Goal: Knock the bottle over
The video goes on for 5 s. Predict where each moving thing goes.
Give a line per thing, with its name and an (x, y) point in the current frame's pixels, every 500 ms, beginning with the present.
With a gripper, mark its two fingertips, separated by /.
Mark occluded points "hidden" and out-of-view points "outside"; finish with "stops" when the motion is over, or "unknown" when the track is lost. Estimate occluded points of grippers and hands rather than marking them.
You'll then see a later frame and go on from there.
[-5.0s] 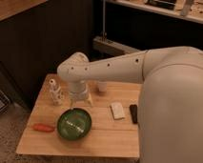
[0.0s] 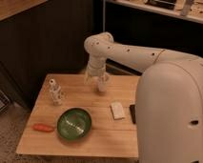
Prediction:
robot's right gripper: (84, 83)/(102, 82) (84, 83)/(101, 82) (84, 83)/(102, 83) (76, 82)/(94, 81) (72, 76)/(77, 76) (66, 71)/(67, 72) (55, 72)/(57, 72) (50, 74)/(53, 75) (49, 75)/(56, 76) (52, 77)/(53, 77) (55, 80)/(56, 80)

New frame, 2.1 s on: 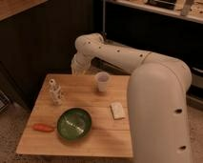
robot's right gripper: (73, 75)/(76, 75) (65, 71)/(66, 71) (54, 72)/(56, 72) (48, 74)/(54, 75) (52, 75)/(56, 76) (52, 78)/(53, 78) (54, 81)/(55, 81) (60, 82)/(62, 82) (57, 83)/(63, 83) (42, 79)/(59, 80) (32, 84)/(50, 86)

